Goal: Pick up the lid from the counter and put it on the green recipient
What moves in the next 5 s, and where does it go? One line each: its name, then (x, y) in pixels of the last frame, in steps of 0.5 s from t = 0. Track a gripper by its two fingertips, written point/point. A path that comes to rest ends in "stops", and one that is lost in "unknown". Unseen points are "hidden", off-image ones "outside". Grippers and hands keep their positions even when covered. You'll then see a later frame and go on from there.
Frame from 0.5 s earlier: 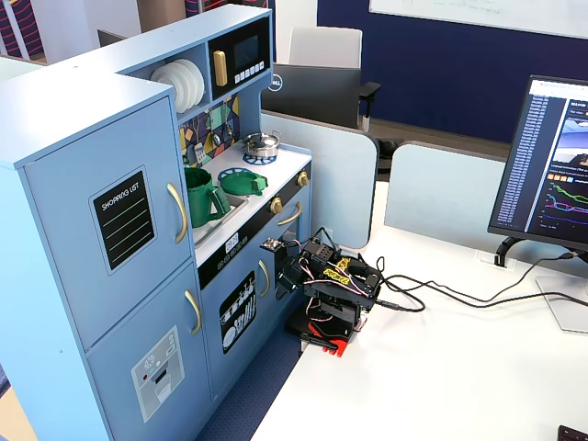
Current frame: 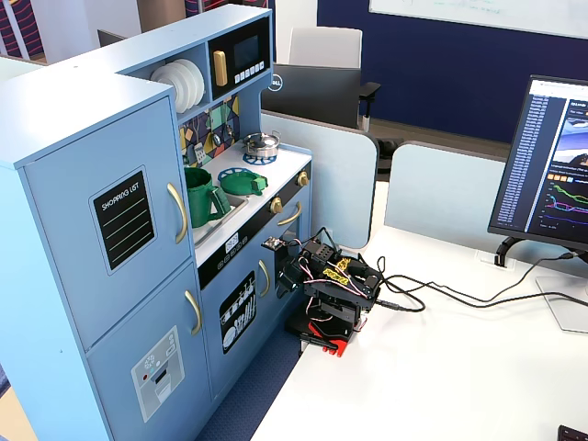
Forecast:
green lid: (243, 183) (243, 183) (243, 183) (243, 183) (241, 179) (229, 165) (207, 153) (194, 166) (193, 172) (196, 175) (197, 175)
black robot gripper: (277, 295)/(279, 297) (268, 251)/(268, 254) (258, 208)/(256, 212) (254, 180)/(245, 186) (250, 176)/(243, 181) (239, 162)/(237, 166) (219, 150)/(217, 154) (203, 163)/(201, 166) (201, 166)/(199, 170) (208, 164)/(198, 175) (231, 164)/(214, 181)

